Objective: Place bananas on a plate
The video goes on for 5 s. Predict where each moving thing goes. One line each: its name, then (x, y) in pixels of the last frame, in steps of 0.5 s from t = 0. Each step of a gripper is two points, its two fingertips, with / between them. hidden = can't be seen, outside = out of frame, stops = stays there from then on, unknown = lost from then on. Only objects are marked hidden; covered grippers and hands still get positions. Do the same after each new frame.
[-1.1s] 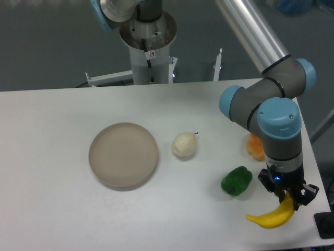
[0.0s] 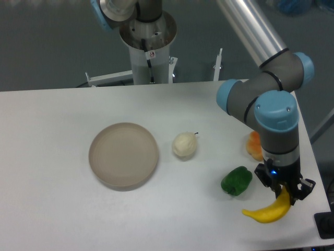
yellow banana: (277, 207) (247, 174) (197, 157) (155, 163) (135, 170) (132, 169) (130, 168) stops
black robot gripper: (277, 196)/(292, 202) (248, 162)/(262, 168) (198, 145)/(212, 151) (155, 150)/(168, 156) (134, 159)/(146, 164) (130, 160)/(143, 165) (129, 159)/(141, 165) (127, 158)/(139, 164) (128, 158)/(140, 164) (128, 158)/(142, 164) (130, 157)/(153, 165)

